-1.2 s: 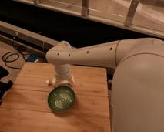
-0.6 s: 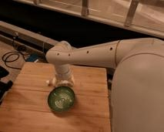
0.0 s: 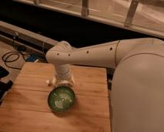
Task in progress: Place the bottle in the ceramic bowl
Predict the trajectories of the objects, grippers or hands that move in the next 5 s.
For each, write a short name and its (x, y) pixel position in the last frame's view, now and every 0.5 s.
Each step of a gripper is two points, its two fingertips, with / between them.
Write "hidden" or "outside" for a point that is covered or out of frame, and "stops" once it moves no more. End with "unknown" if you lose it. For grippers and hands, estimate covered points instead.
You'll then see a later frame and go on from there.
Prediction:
robot's right gripper: (58, 88)/(74, 86) (58, 88)/(74, 86) (58, 88)/(74, 86) (55, 86)/(71, 82) (45, 79)/(57, 69) (43, 78)/(54, 67) (50, 79)/(59, 70) (49, 80)/(59, 70) (51, 84)/(60, 75) (53, 87)/(62, 79) (54, 89)/(62, 82)

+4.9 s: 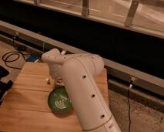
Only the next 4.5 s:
clear plastic bottle with white label: (60, 82) (59, 81) (57, 74) (55, 76) (57, 87) (58, 90) (59, 95) (60, 102) (60, 102) (62, 103)
robot's right gripper: (53, 89)/(62, 82) (56, 85)/(59, 83) (55, 75)/(56, 75) (54, 77)/(55, 76) (55, 90)/(56, 89) (55, 91)/(56, 90) (57, 96)/(58, 96) (57, 104)/(59, 102) (52, 106)/(64, 100) (50, 107)/(65, 99)

